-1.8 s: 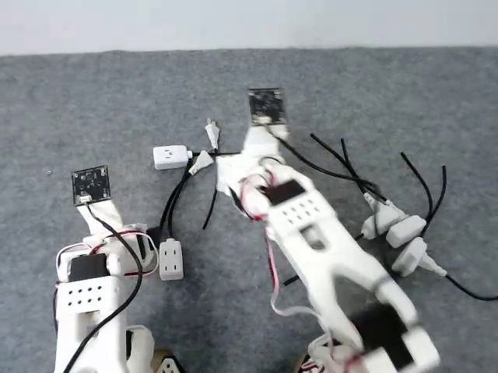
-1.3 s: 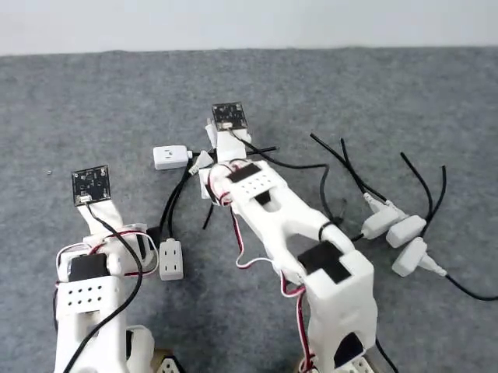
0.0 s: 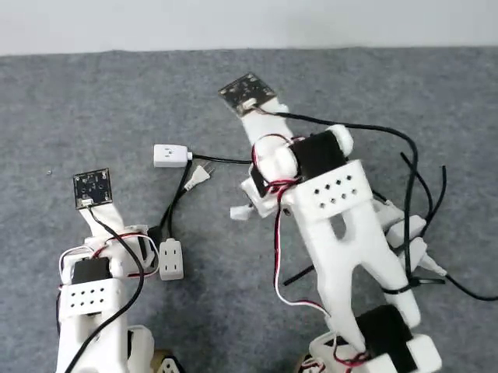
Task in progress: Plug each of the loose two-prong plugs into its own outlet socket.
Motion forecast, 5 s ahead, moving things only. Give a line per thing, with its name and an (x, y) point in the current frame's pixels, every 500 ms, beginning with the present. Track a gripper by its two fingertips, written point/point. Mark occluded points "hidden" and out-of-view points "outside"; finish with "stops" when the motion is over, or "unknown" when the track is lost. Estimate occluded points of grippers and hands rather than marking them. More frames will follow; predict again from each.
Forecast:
white two-prong plug with black cord: (266, 198) (274, 189) (270, 180) (270, 180) (270, 180) (271, 181) (275, 184) (265, 192) (231, 206) (198, 220) (182, 225)
left gripper: (161, 237)/(160, 228) (162, 237)/(160, 228) (162, 237)/(160, 228) (162, 237)/(160, 228) (162, 237)/(160, 228) (162, 237)/(160, 229) (160, 238)/(159, 230) (161, 243)/(160, 235) (164, 255)/(164, 246) (167, 267)/(168, 258) (163, 273)/(165, 263)
right gripper: (267, 201)/(273, 196) (275, 182)/(282, 178) (270, 159)/(281, 156) (260, 156)/(281, 152) (246, 194)/(267, 189) (256, 208)/(273, 204) (261, 209)/(273, 206) (256, 214)/(266, 211) (235, 227)/(245, 222) (215, 240)/(224, 233) (206, 247)/(214, 239)

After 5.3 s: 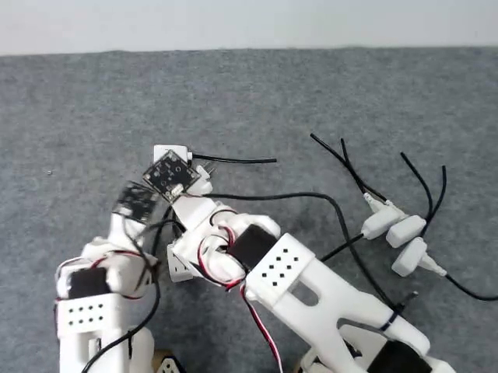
white two-prong plug with black cord: (179, 225) (173, 226) (167, 229) (164, 239) (168, 257) (171, 267) (172, 265) (174, 263) stops
white outlet socket with black cord: (176, 228) (176, 228) (176, 229) (176, 229) hidden hidden hidden (198, 247) stops
left gripper: (158, 274)/(160, 264) (138, 266)/(140, 257) (135, 264)/(137, 256) stops
right gripper: (205, 248)/(213, 240) (198, 251)/(207, 243) (191, 253)/(200, 245) (188, 257)/(196, 249) (188, 262)/(196, 254) (188, 266)/(195, 256) (187, 266)/(194, 256) stops

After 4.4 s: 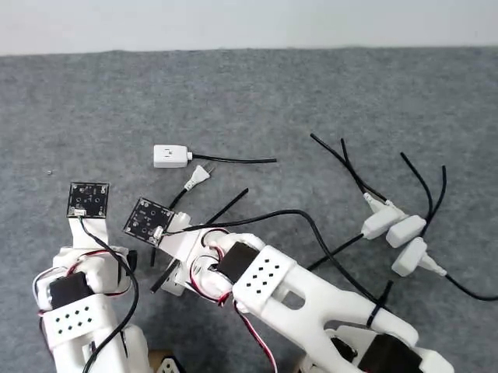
white two-prong plug with black cord: (174, 262) (171, 261) (168, 260) (159, 260) (157, 257) (161, 249) (158, 255) (156, 257) (153, 255) (150, 250) (147, 244)
right gripper: (185, 267)/(192, 257) (184, 266)/(191, 257) (182, 266)/(189, 256) (177, 267)/(183, 257) (175, 267)/(181, 257) (177, 263)/(183, 253) (175, 265)/(181, 256) (175, 267)/(181, 257) (173, 265)/(180, 256) stops

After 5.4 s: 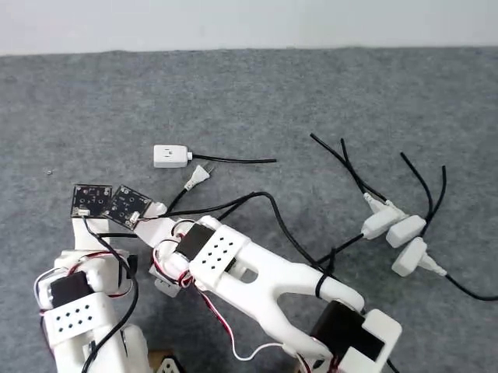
white two-prong plug with black cord: (145, 239) (138, 246) (132, 252) (139, 240) (182, 192) (313, 148) (341, 174) (347, 184) stops
white outlet socket with black cord: (195, 249) (193, 252) (191, 255) (198, 246) (244, 208) (373, 194) stops
white two-prong plug with black cord: (174, 204) (174, 204) (174, 204) (174, 204) (174, 204) (174, 204) (174, 204) (174, 204) (174, 204) (170, 208) (158, 223)
white outlet socket with black cord: (199, 158) (199, 158) (199, 158) (199, 158) (199, 158) (199, 158) (199, 158) (199, 158) (199, 158) (196, 173) (184, 180)
left gripper: (135, 265)/(137, 256) (120, 258)/(119, 249) (104, 250)/(101, 242) (101, 249)/(97, 240) (101, 249)/(97, 240) (119, 246)/(117, 236) (154, 218)/(153, 207) (176, 168)/(182, 146) (173, 166)/(193, 146) (170, 159)/(185, 144) (166, 153)/(184, 140)
right gripper: (169, 263)/(176, 254) (164, 271)/(171, 261) (158, 278)/(166, 268) (164, 268)/(172, 259) (209, 221)/(218, 212) (331, 188)/(342, 186) (342, 195)/(353, 194) (342, 195)/(354, 194) (341, 195)/(353, 194) (336, 195)/(348, 194) (336, 195)/(348, 194)

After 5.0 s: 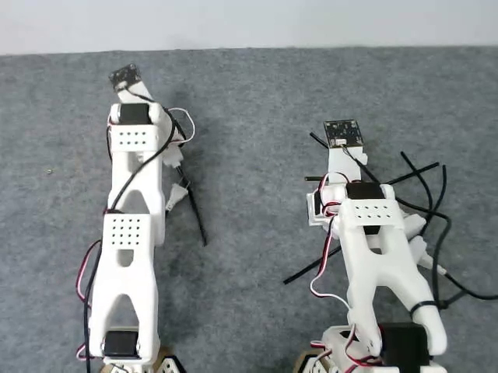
white two-prong plug with black cord: (158, 223) (148, 260) (141, 267) (143, 260) (146, 256) (157, 242) (160, 244) (156, 246) (152, 249) (149, 249) (148, 249)
white outlet socket with black cord: (184, 180) (185, 218) (195, 274) (197, 277) (198, 275) (205, 271) (206, 272) (197, 270) (188, 269) (180, 269) (180, 269)
left gripper: (166, 153)/(184, 140) (173, 183)/(199, 176) (193, 237)/(222, 237) (197, 242)/(236, 247) (198, 242)/(242, 254) (200, 240)/(237, 245) (201, 242)/(229, 249) (191, 244)/(216, 249) (181, 245)/(204, 248) (171, 246)/(193, 248) (172, 241)/(196, 241)

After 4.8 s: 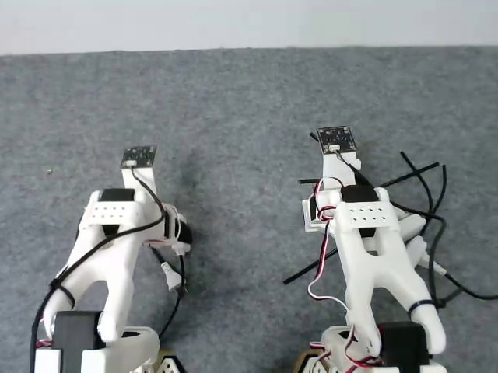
white two-prong plug with black cord: (341, 183) (341, 183) (341, 183) (339, 183) (315, 160) (296, 163) stops
white outlet socket with black cord: (370, 194) (370, 194) (370, 194) (370, 194) (364, 191) (359, 185) stops
white outlet socket with black cord: (180, 269) (181, 268) (178, 269) (171, 271) (166, 270) (165, 270) (165, 270) (165, 270) (165, 270) (165, 270) (177, 267)
left gripper: (168, 242)/(191, 242) (177, 240)/(204, 241) (172, 238)/(200, 238) (158, 237)/(186, 234) (153, 231)/(184, 221) (127, 237)/(136, 225) (92, 238)/(100, 226) (89, 239)/(98, 229) (86, 240)/(95, 231) stops
right gripper: (331, 198)/(344, 196) (331, 198)/(344, 196) (331, 198)/(344, 196) (329, 198)/(344, 196) (303, 204)/(328, 197) (204, 262)/(220, 243) (153, 281)/(166, 263) (152, 281)/(165, 264) (151, 280)/(164, 264) (151, 277)/(161, 264) (156, 269)/(164, 259)

